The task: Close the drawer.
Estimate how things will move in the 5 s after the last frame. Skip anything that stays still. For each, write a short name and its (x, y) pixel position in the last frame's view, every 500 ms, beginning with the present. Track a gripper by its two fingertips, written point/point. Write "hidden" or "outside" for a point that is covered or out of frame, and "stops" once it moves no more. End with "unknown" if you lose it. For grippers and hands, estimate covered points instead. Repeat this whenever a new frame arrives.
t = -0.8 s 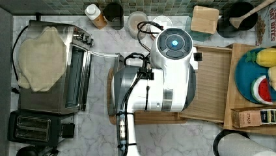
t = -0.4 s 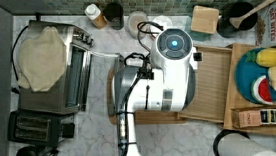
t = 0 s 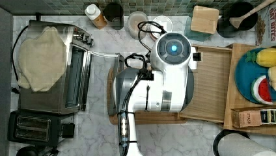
wooden drawer with black handle: (204, 82) (204, 82) (204, 82) (204, 82) (204, 82) (204, 82) (205, 82) (214, 83) (229, 85) (249, 87) (250, 87)
gripper: (162, 68)/(159, 65) (161, 73)/(157, 70) (156, 71)/(153, 69) (157, 71)/(154, 70) (157, 72)/(153, 71) (162, 75)/(159, 74) (169, 79)/(165, 78) (176, 79)/(172, 78) (193, 82)/(190, 82) (214, 85)/(211, 84) (215, 85)/(211, 84)

